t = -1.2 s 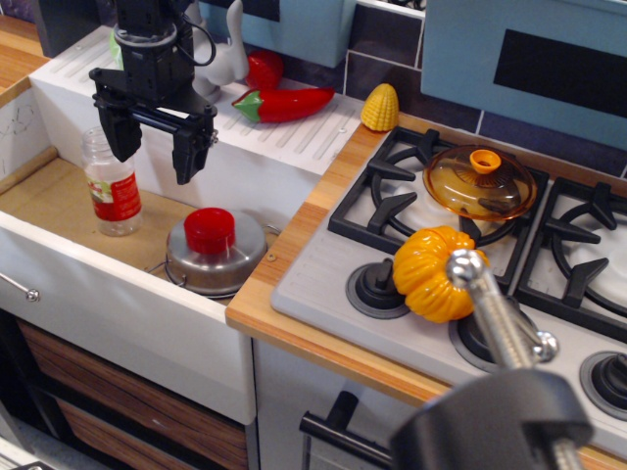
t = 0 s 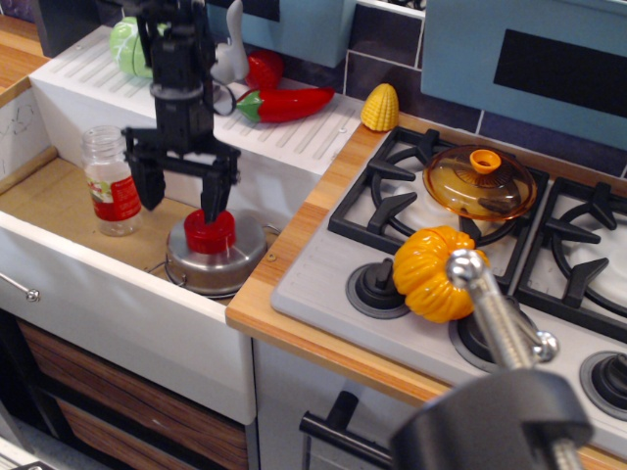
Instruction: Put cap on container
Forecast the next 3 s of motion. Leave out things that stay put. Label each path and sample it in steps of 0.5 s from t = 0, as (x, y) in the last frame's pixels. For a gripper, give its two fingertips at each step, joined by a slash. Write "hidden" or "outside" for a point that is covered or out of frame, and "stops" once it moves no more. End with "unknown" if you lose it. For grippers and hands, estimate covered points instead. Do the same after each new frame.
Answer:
red cap: (210, 231) (210, 231) (210, 231) (209, 230) (171, 183) (98, 95) (99, 105)
black gripper: (151, 210)/(210, 223) (170, 229)/(228, 240) (179, 230)/(237, 243) (179, 232)/(234, 248) (142, 185)/(195, 203) (71, 99)/(121, 117) (72, 107)/(120, 127)

